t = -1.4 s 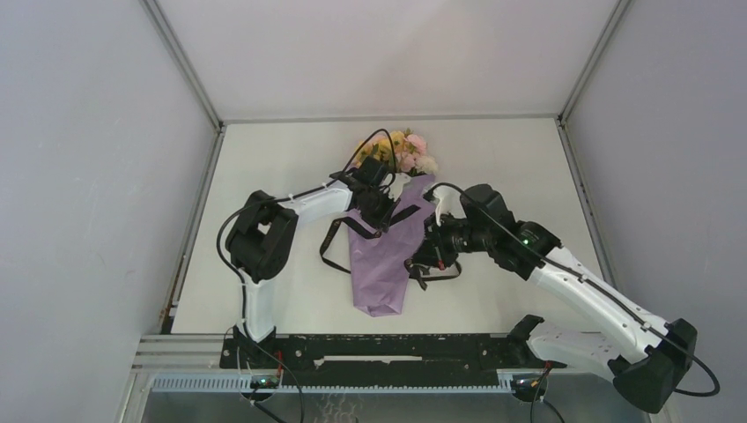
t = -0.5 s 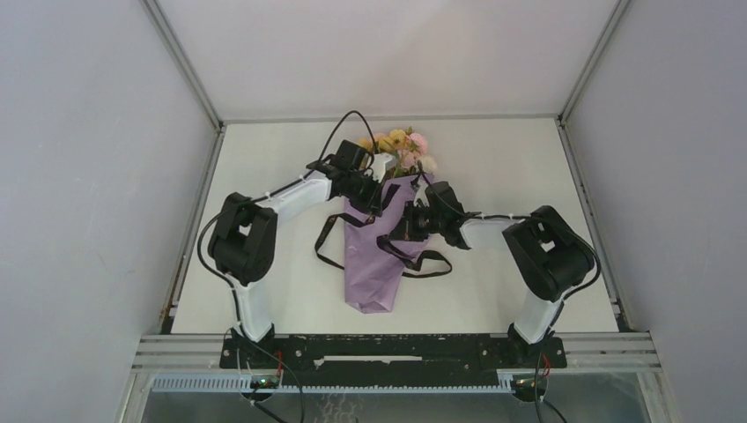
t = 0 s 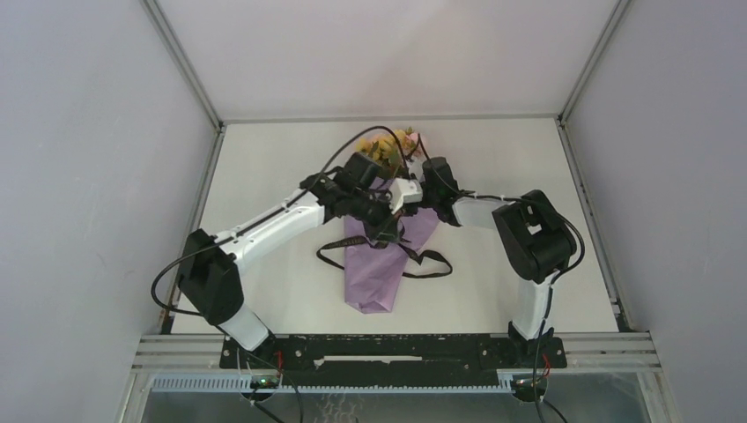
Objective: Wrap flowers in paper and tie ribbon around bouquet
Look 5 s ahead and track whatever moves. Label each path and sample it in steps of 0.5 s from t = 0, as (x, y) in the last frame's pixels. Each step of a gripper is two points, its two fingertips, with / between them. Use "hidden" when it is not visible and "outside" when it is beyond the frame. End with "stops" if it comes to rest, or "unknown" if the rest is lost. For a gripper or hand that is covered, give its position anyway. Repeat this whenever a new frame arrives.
robot's left gripper: (398, 240)/(398, 240) (401, 239)/(401, 239) (406, 223)/(406, 223) (409, 219)/(409, 219) (392, 215)/(401, 223) (369, 212)/(379, 225) (378, 228)/(380, 232) (378, 220)/(378, 220) (372, 210)/(372, 210) stops
robot's right gripper: (377, 212)/(377, 212) (392, 193)/(397, 194) (396, 234)/(404, 230) (387, 232)/(400, 229) (398, 231)/(398, 231) (401, 228)/(401, 228) (404, 229)/(404, 229) (410, 223)/(410, 223) (389, 238)/(389, 238) (396, 244)/(401, 243) (406, 233)/(413, 232)

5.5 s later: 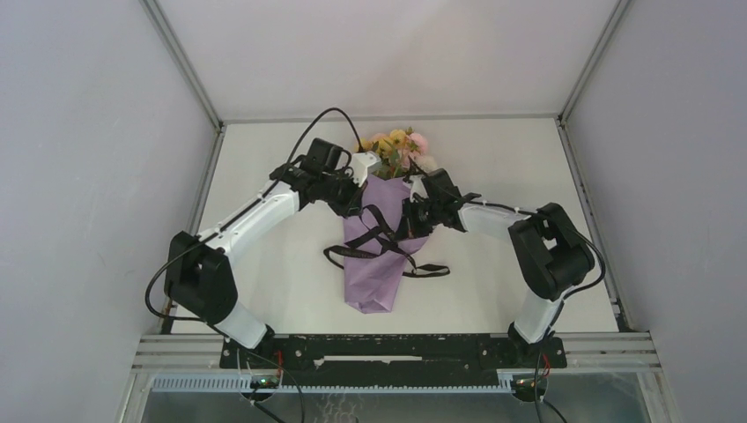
robot's left gripper: (361, 212)/(361, 212) (324, 225)/(333, 233) (370, 234)/(372, 256) (375, 228)/(377, 247) (373, 224)/(377, 244) (377, 234)/(380, 259) (375, 236)/(376, 256) (369, 242)/(369, 264) (366, 243)/(366, 248) (367, 232)/(367, 232) (365, 233)/(365, 233)
robot's right gripper: (395, 238)/(395, 238) (388, 244)/(388, 244) (389, 245)/(389, 245) (390, 246)/(390, 246) (394, 244)/(394, 244) (393, 245)/(393, 245) (394, 246)/(394, 246) (394, 246)/(394, 246) (393, 246)/(393, 246) (387, 253)/(387, 253) (384, 257)/(384, 257)

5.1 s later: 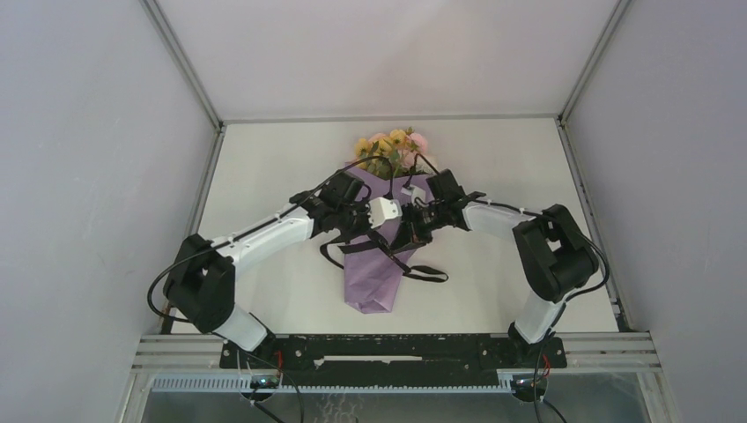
robot's left gripper: (366, 233)/(366, 233) (375, 223)/(375, 223) (378, 219)/(378, 219) (380, 215)/(380, 215) (382, 210)/(382, 210) (382, 211)/(382, 211) (383, 211)/(383, 211) (383, 212)/(383, 212) (370, 216)/(378, 231) (353, 206)/(364, 214) (364, 218)/(365, 219)
robot's right gripper: (390, 250)/(391, 251) (402, 241)/(405, 242) (405, 237)/(412, 239) (418, 225)/(426, 227) (398, 234)/(402, 234) (398, 239)/(402, 240) (409, 227)/(416, 230) (407, 223)/(408, 223) (402, 238)/(402, 238) (400, 250)/(400, 250) (401, 252)/(401, 252)

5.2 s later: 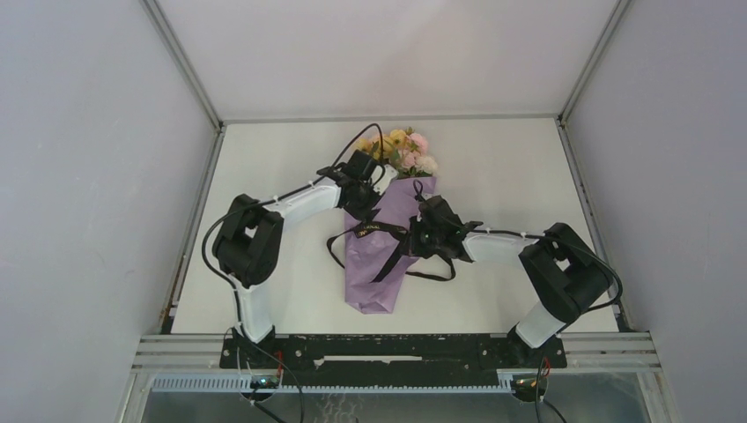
black ribbon: (390, 245) (390, 244) (390, 244) (390, 245) (390, 245) (389, 245) (381, 244) (372, 246) (368, 258) (374, 257) (372, 251)
robot's left gripper: (363, 216)/(363, 216) (343, 190)/(344, 191) (344, 196)/(363, 205) (346, 202)/(363, 204) (355, 211)/(357, 211) (351, 206)/(351, 206) (299, 186)/(299, 186) (229, 226)/(229, 226) (230, 232)/(247, 241) (315, 233)/(319, 262) (323, 248)/(323, 248)
robot's right gripper: (402, 252)/(402, 252) (408, 249)/(408, 249) (406, 252)/(406, 252) (406, 254)/(406, 254) (407, 254)/(407, 254) (410, 255)/(410, 255) (419, 255)/(419, 255) (482, 251)/(482, 251) (458, 247)/(458, 247) (443, 233)/(443, 233) (440, 219)/(440, 219)

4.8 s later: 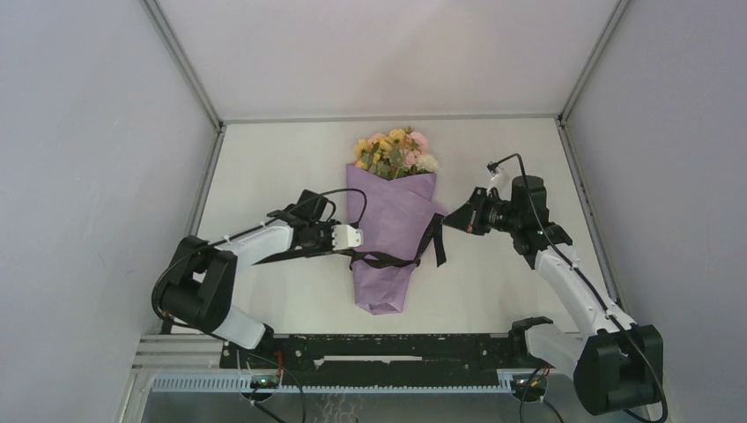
flower bouquet in purple paper: (391, 217) (391, 217) (387, 202) (378, 171) (378, 171) (378, 171) (394, 177) (398, 187) stops
black ribbon: (375, 255) (369, 247) (363, 235) (359, 217) (359, 217) (358, 218) (379, 227) (387, 238) (401, 246) (420, 249) (420, 246)
robot's left gripper: (323, 242)/(324, 252) (324, 247)/(324, 247) (265, 224)/(265, 224) (252, 237)/(252, 237) (265, 229)/(265, 229) (267, 231)/(267, 231) (260, 224)/(260, 224) (263, 239)/(263, 239) (334, 212)/(334, 212) (342, 220)/(342, 220) (341, 218)/(341, 218)
robot's right gripper: (442, 221)/(442, 221) (436, 220)/(436, 220) (530, 219)/(530, 219) (533, 226)/(533, 226) (370, 210)/(384, 192) (369, 227)/(373, 222) (422, 227)/(422, 227) (425, 246)/(425, 246) (418, 237)/(431, 229) (360, 241)/(367, 222) (349, 244)/(354, 229)

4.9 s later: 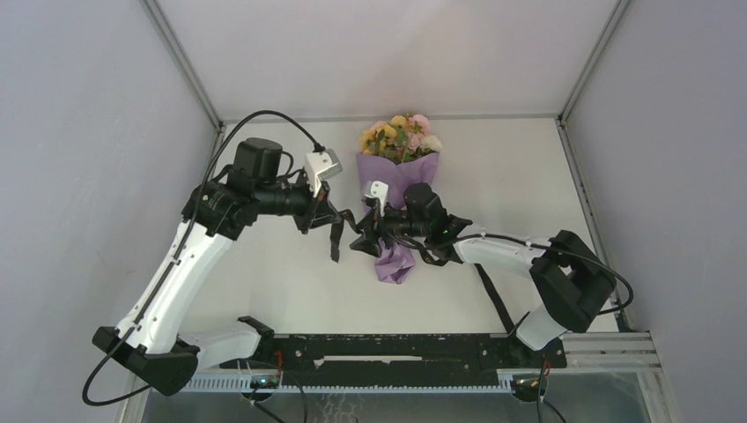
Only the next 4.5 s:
robot's left gripper: (342, 218)/(342, 218) (337, 221)/(337, 221) (299, 246)/(314, 268) (351, 215)/(367, 241) (376, 218)/(385, 237) (386, 224)/(386, 225) stops
robot's right gripper: (350, 246)/(356, 228) (356, 224)/(356, 224) (368, 225)/(368, 225) (374, 231)/(374, 231) (377, 233)/(377, 233) (379, 232)/(379, 232) (433, 212)/(445, 212) (467, 269)/(483, 273) (470, 260)/(482, 262) (469, 247)/(486, 250)

